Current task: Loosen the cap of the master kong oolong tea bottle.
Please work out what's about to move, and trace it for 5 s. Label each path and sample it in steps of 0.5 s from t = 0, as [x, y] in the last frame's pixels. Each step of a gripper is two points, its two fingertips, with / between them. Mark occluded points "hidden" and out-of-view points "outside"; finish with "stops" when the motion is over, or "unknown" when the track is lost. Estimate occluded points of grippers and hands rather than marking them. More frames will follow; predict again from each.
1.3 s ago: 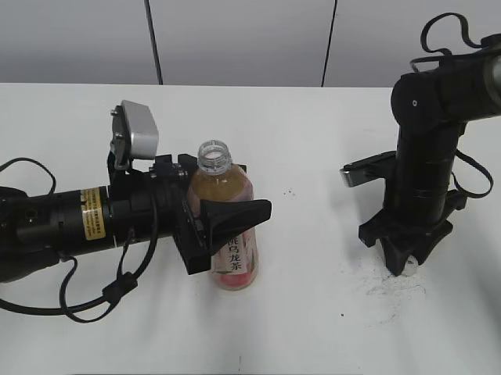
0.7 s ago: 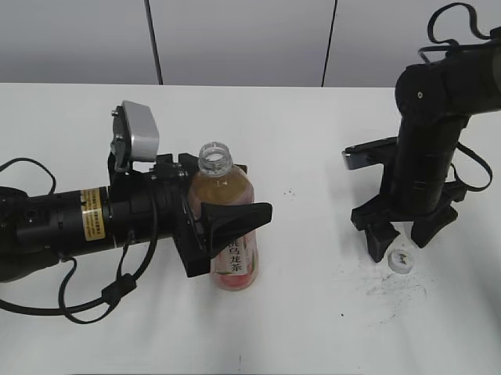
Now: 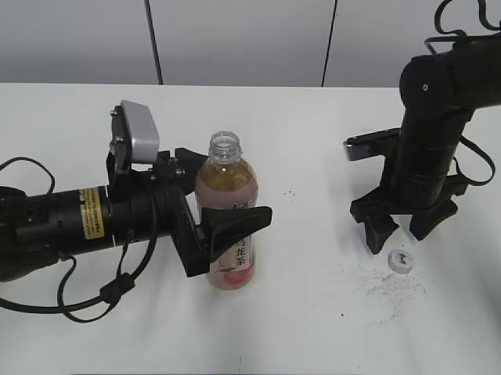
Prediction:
robot's left gripper: [248, 176]/[266, 210] [229, 168]/[247, 202] [233, 171]/[249, 208] [223, 104]/[243, 145] [198, 50]/[224, 88] [112, 13]/[152, 37] outside outside outside stops
robot's right gripper: [375, 250]/[411, 238] [375, 250]/[411, 238] [375, 250]/[411, 238] [375, 250]/[411, 238] [374, 249]/[411, 238] [381, 249]/[420, 239] [423, 203]/[469, 190] outside outside stops

